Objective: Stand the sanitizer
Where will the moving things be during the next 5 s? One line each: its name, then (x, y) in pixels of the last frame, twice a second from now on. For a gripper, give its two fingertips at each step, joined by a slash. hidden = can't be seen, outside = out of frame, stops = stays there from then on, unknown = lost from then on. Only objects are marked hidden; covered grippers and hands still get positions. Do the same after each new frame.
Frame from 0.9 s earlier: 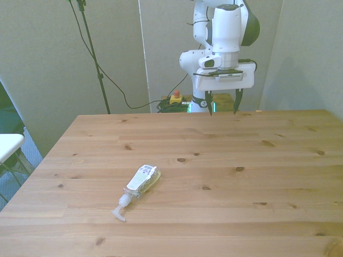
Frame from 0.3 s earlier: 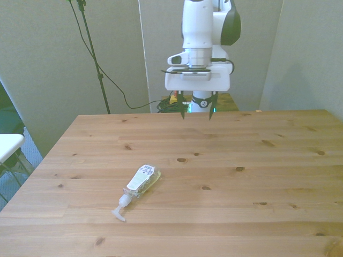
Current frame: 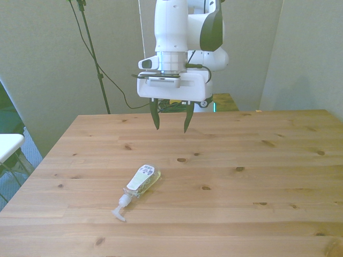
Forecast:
clear sanitizer pump bottle: (139, 188) (139, 188) (139, 188) (139, 188) (139, 188) (143, 185) (149, 180) (156, 175) (161, 179) (166, 188) (170, 198)
robot gripper: (158, 130)/(185, 133) (136, 152)/(163, 159) (115, 187)/(141, 200) (116, 196)/(141, 211) (118, 202)/(137, 213) (124, 197)/(138, 205) (131, 186)/(143, 195) (138, 175)/(148, 184) (144, 174)/(154, 183) (150, 180)/(160, 189) (156, 185)/(167, 194)

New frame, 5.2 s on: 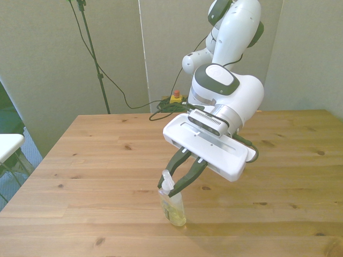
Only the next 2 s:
robot gripper: (159, 187)/(169, 197) (160, 186)/(171, 195) (159, 182)/(174, 195) (153, 178)/(180, 199) (162, 163)/(193, 179)

